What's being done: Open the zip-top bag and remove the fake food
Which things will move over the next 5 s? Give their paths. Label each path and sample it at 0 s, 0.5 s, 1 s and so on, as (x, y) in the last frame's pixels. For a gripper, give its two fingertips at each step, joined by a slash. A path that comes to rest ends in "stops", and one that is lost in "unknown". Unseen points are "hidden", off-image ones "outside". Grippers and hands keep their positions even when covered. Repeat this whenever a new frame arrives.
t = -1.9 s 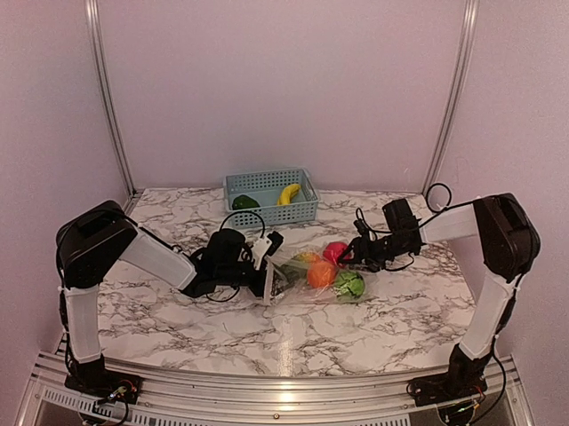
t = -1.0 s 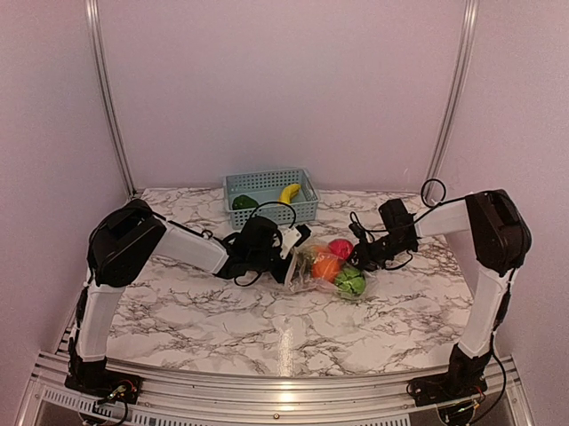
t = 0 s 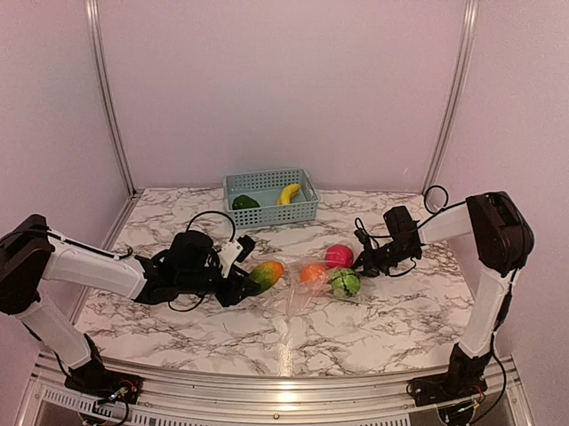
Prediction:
clear zip-top bag: (313, 280) (303, 280) (303, 280) (303, 280) (302, 280) (293, 284) (288, 291) (295, 295) (290, 298) (291, 300) (300, 292)
green and orange toy mango: (264, 277) (256, 235) (261, 162) (245, 175) (255, 189) (260, 191) stops
toy orange: (313, 276) (313, 276) (313, 276) (313, 276) (313, 276) (303, 282) (295, 290) (291, 296) (290, 299) (287, 298) (266, 291)
green toy watermelon: (345, 283) (345, 283) (345, 283) (345, 283) (344, 284) (334, 290) (326, 299) (323, 305) (321, 311) (318, 313) (330, 307)
red toy apple: (339, 257) (339, 257) (339, 257) (339, 257) (339, 257) (329, 261) (323, 268) (319, 273) (313, 279) (310, 280) (324, 273)
robot's left gripper: (250, 279)/(259, 288) (241, 239)/(250, 245) (251, 166)/(262, 164) (235, 184)/(245, 180) (232, 182)/(249, 173) (215, 206)/(227, 200) (220, 285)/(225, 283) (254, 299)/(259, 297) (277, 300)/(288, 296) (285, 302)/(302, 302) (261, 295)/(278, 294)
robot's right gripper: (349, 273)/(349, 273) (350, 274)/(350, 274) (350, 274)/(350, 274) (349, 274)/(349, 274) (348, 274)/(348, 274) (338, 277)/(338, 277) (331, 286)/(331, 286) (328, 291)/(328, 291) (319, 299)/(319, 299) (316, 300)/(316, 300) (334, 290)/(334, 290)

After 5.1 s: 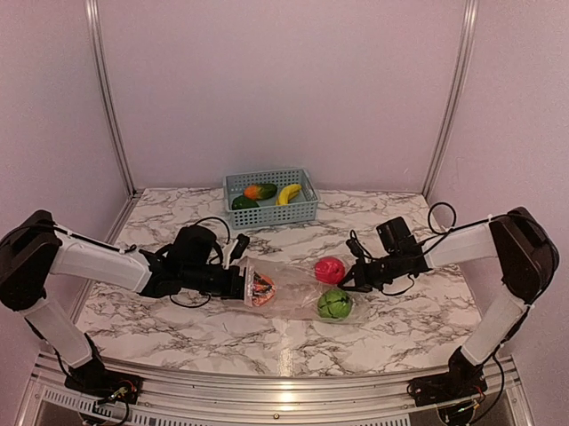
clear zip-top bag: (302, 289) (301, 285) (300, 285) (300, 285) (300, 285) (300, 286) (294, 284) (289, 283) (299, 284) (297, 284) (296, 280)
toy orange: (260, 289) (238, 247) (252, 183) (263, 186) (265, 195) (269, 206) stops
green toy watermelon: (334, 304) (337, 301) (337, 300) (336, 297) (335, 297) (333, 296) (323, 295) (312, 294) (301, 292) (300, 290) (296, 288)
red toy apple: (329, 271) (335, 268) (334, 265) (332, 264) (332, 264) (330, 263) (324, 262) (317, 262) (317, 270) (313, 269) (309, 266)
robot's left gripper: (254, 290)/(270, 289) (233, 248)/(246, 243) (246, 179)/(263, 172) (256, 187)/(274, 182) (252, 191)/(274, 184) (229, 188)/(255, 182) (194, 272)/(207, 268) (224, 300)/(233, 296) (248, 294)/(257, 289) (274, 285)/(287, 278) (283, 286)/(302, 282)
robot's right gripper: (339, 287)/(339, 287) (344, 284)/(344, 284) (343, 279)/(343, 279) (342, 277)/(342, 277) (342, 277)/(342, 277) (341, 275)/(341, 275) (340, 270)/(340, 270) (327, 268)/(333, 270) (336, 283)/(347, 288) (319, 287)/(327, 291) (306, 284)/(313, 287)

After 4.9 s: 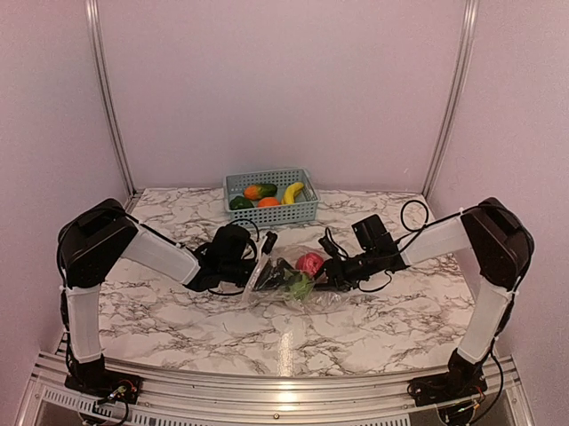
clear zip-top bag: (296, 280) (296, 285) (305, 288) (298, 294) (295, 295) (292, 295) (292, 294) (294, 293) (297, 291) (296, 290) (292, 288)
green toy watermelon: (298, 287) (282, 294) (241, 285) (225, 292) (236, 199) (258, 182) (254, 190) (256, 195) stops
red toy apple: (309, 266) (303, 268) (296, 279) (302, 277) (303, 278) (304, 280) (301, 279) (300, 278) (299, 277) (296, 277) (291, 277)
robot's left gripper: (283, 285)/(302, 279) (275, 293)/(293, 290) (236, 285)/(253, 282) (218, 294)/(234, 291) (221, 205)/(238, 198) (246, 183)/(266, 177) (240, 185)/(263, 176) (223, 201)/(245, 193) (209, 276)/(221, 271) (230, 306)/(236, 302) (259, 298)/(267, 292)
robot's right gripper: (308, 285)/(316, 288) (311, 288)/(311, 288) (330, 288)/(330, 288) (335, 289)/(335, 289) (336, 287)/(336, 287) (336, 290)/(336, 290) (335, 276)/(346, 280) (339, 262)/(354, 270) (333, 254)/(347, 263) (329, 258)/(338, 264) (320, 272)/(323, 273)

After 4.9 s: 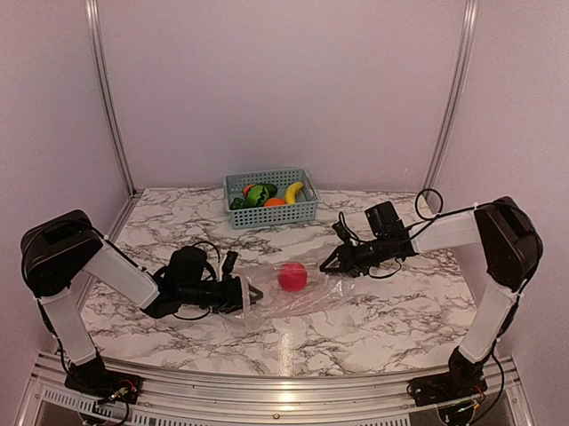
red toy apple: (292, 277) (288, 280) (290, 283) (292, 285) (271, 283) (259, 281) (266, 281) (264, 281) (265, 281) (268, 283) (270, 283)
robot's left gripper: (256, 301)/(262, 296) (268, 286)/(283, 277) (277, 283)/(300, 280) (281, 283)/(302, 286) (258, 287)/(275, 288) (250, 284)/(267, 286) (253, 284)/(274, 289) (248, 284)/(272, 286) (243, 288)/(259, 288) (234, 283)/(251, 285) (252, 276)/(274, 282)
robot's right gripper: (321, 269)/(326, 272) (313, 290)/(313, 290) (308, 293)/(308, 293) (307, 293)/(307, 293) (315, 282)/(315, 282) (316, 279)/(316, 279) (321, 283)/(321, 283) (323, 286)/(323, 286) (325, 287)/(325, 287) stops

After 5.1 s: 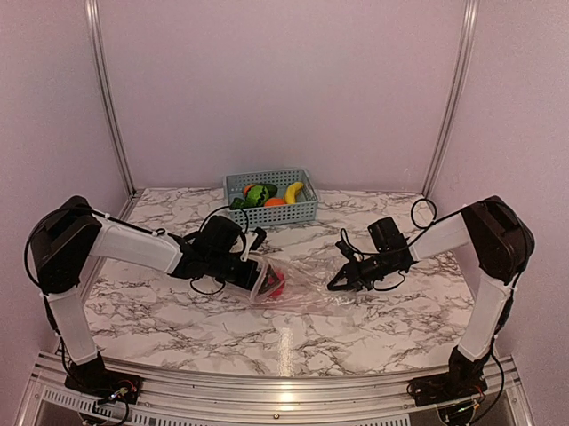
red toy apple: (270, 282) (261, 283) (247, 266) (259, 225) (271, 185) (272, 187) (278, 190) stops
robot's left gripper: (253, 275)/(278, 283) (253, 281)/(272, 286) (236, 275)/(248, 274) (252, 204)/(265, 198) (265, 170)/(284, 165) (256, 187)/(279, 179) (223, 189)/(251, 182) (200, 267)/(228, 259) (223, 276)/(251, 267) (247, 276)/(255, 273) (243, 259)/(245, 258)
robot's right gripper: (329, 287)/(329, 287) (330, 286)/(330, 286) (335, 282)/(335, 282) (340, 281)/(340, 281) (341, 279)/(341, 279) (341, 278)/(341, 278) (340, 276)/(343, 277) (345, 262)/(358, 271) (340, 247)/(352, 257) (340, 253)/(344, 257) (349, 247)/(355, 253)

